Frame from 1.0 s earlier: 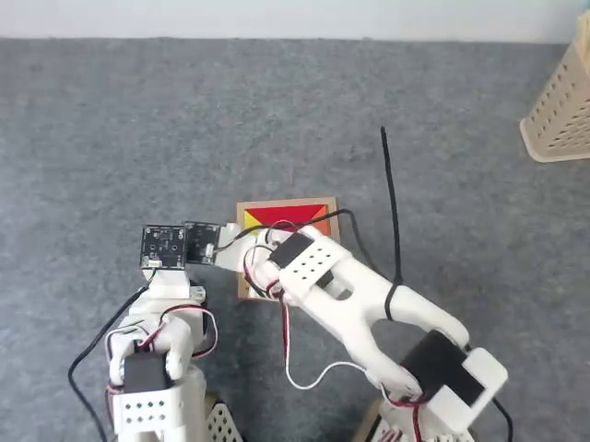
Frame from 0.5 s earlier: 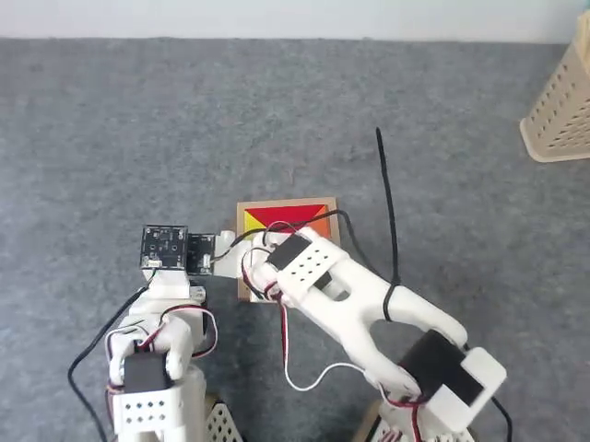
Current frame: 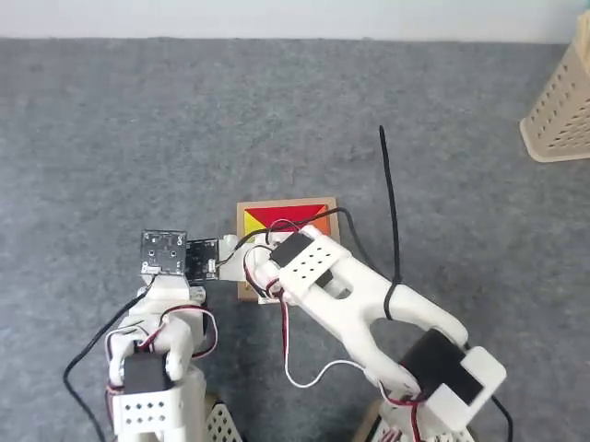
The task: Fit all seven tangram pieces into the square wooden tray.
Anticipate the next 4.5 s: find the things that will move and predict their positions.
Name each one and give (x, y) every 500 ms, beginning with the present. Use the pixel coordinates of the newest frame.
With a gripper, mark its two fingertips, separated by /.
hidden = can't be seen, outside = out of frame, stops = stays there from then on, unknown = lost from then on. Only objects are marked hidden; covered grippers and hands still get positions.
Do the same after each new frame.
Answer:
right gripper: (275, 269)/(276, 280) (276, 268)/(277, 279) (277, 267)/(278, 279) (278, 250)/(277, 262) (288, 248)/(283, 258) (300, 238)/(293, 247) (321, 234)/(313, 243) (339, 229)/(330, 237) (375, 257)/(365, 264) (412, 267)/(400, 271)

